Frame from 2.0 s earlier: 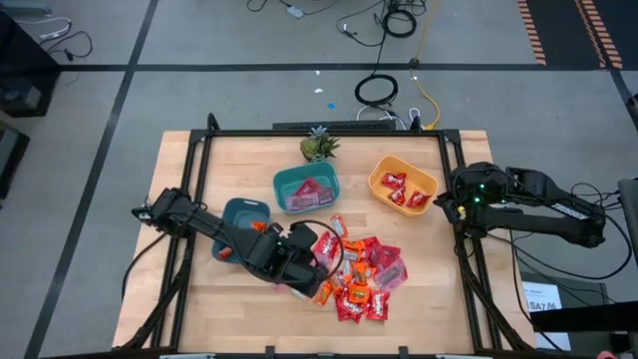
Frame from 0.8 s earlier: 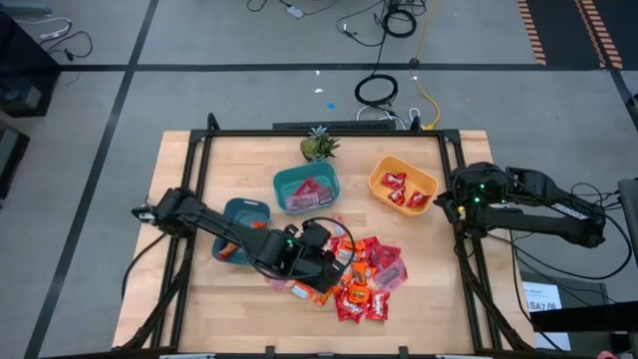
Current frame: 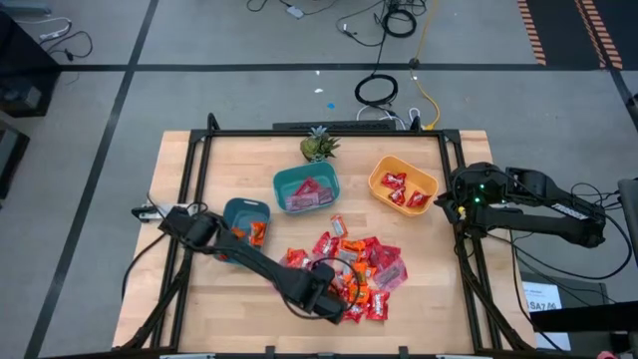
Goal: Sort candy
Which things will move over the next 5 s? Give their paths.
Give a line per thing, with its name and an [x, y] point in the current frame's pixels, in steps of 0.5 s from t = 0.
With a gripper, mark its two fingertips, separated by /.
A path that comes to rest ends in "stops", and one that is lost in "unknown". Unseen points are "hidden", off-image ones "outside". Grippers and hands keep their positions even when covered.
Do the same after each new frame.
robot's left gripper: [317, 290]/[328, 297] [316, 296]/[324, 302] [320, 300]/[324, 303] [305, 266]/[310, 268] [266, 234]/[270, 236] [247, 230]/[251, 231] [243, 229]/[247, 230] [243, 229]/[247, 230] [243, 227]/[247, 227] [239, 225]/[250, 227] [248, 230]/[258, 231]

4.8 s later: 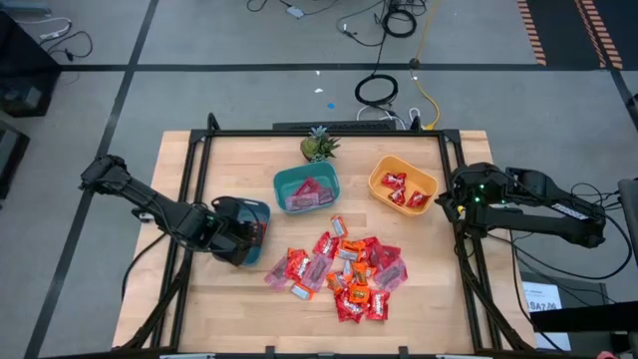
robot's left gripper: [245, 228]/[255, 229] [268, 236]/[277, 240] [303, 258]/[311, 266] [325, 271]/[331, 283] [319, 277]/[322, 290] [308, 278]/[310, 291] [305, 284]/[306, 296] [302, 287]/[303, 300] [300, 294]/[300, 295] [291, 266]/[291, 267] [254, 231]/[255, 231]

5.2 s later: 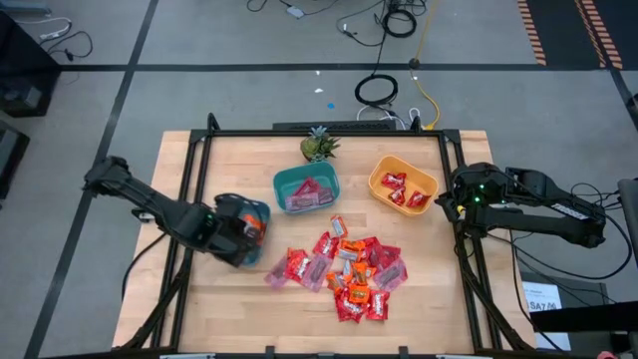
robot's left gripper: [244, 223]/[245, 224] [243, 220]/[244, 220] [244, 214]/[248, 216] [246, 215]/[251, 218] [250, 218]/[254, 220] [275, 234]/[277, 239] stops
robot's right gripper: [434, 201]/[438, 197] [434, 201]/[438, 197] [434, 201]/[438, 197] [434, 201]/[438, 197] [434, 201]/[438, 198] [434, 201]/[437, 197] [418, 207]/[418, 206] [403, 221]/[404, 221] [386, 229]/[390, 221] [381, 245]/[385, 234] [378, 256]/[381, 247]

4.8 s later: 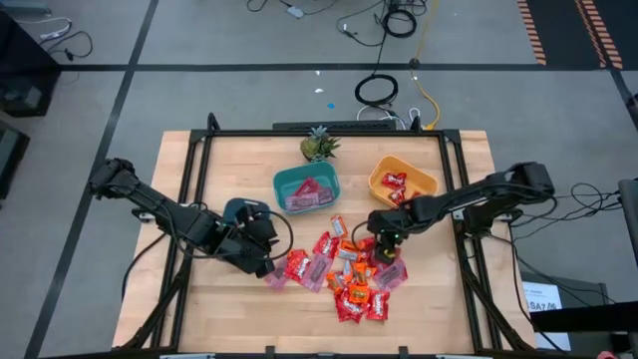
dark pink candy packet: [385, 256] [384, 257] [387, 250] [390, 245] [385, 242] [365, 226] [328, 199] [309, 185] [313, 191] stops
dark pink candy packet: [376, 253] [376, 253] [383, 248] [389, 244] stops
robot's right gripper: [376, 253]/[380, 242] [379, 252]/[379, 252] [385, 249]/[385, 249] [385, 247]/[385, 247] [384, 245]/[384, 245] [371, 225]/[371, 225] [328, 197]/[328, 197] [312, 175]/[312, 175] [312, 174]/[312, 171] [325, 173]/[327, 167] [351, 184]/[353, 179]

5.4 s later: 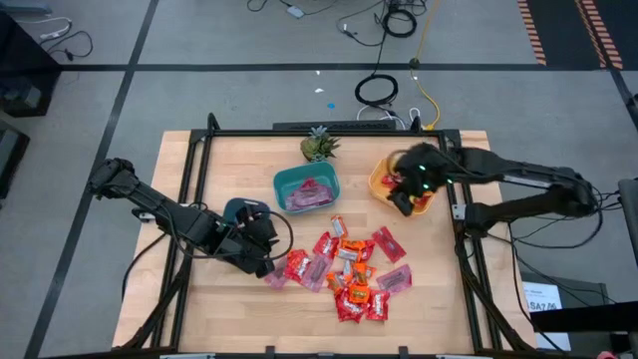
dark pink candy packet: [389, 244] [389, 244] [389, 244] [388, 244] [387, 244] [385, 244] [386, 234] [354, 210] [311, 191] [302, 193] [300, 194]
robot's right gripper: [387, 199]/[390, 194] [395, 226]/[398, 222] [391, 232]/[396, 228] [388, 236]/[393, 232] [379, 242]/[386, 235] [383, 242]/[383, 241] [384, 231]/[385, 230] [351, 202]/[351, 202] [310, 186]/[312, 184] [311, 184]/[316, 178] [337, 179]/[343, 171]

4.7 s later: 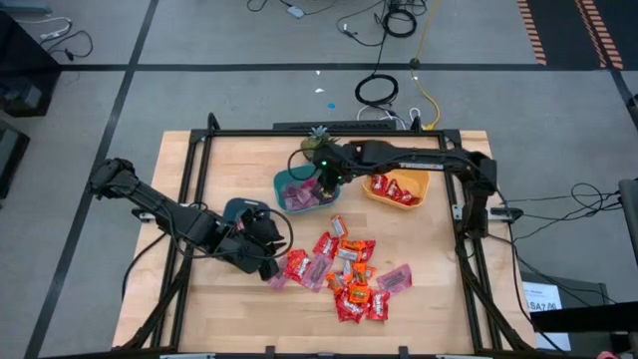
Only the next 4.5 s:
red Skittles packet: [365, 250] [365, 250] [365, 250] [365, 250] [365, 250] [364, 251] [362, 253] [360, 255] [367, 237] [380, 206]
robot's left gripper: [284, 238]/[286, 244] [285, 236]/[288, 243] [284, 226]/[290, 238] stops
robot's right gripper: [320, 181]/[326, 175] [345, 190]/[351, 182] [378, 219]/[385, 213] [376, 230]/[383, 223] [371, 242]/[378, 236] [372, 244]/[378, 241] [368, 246]/[374, 243] [366, 248]/[366, 247] [370, 237]/[370, 237] [387, 206]/[387, 206]

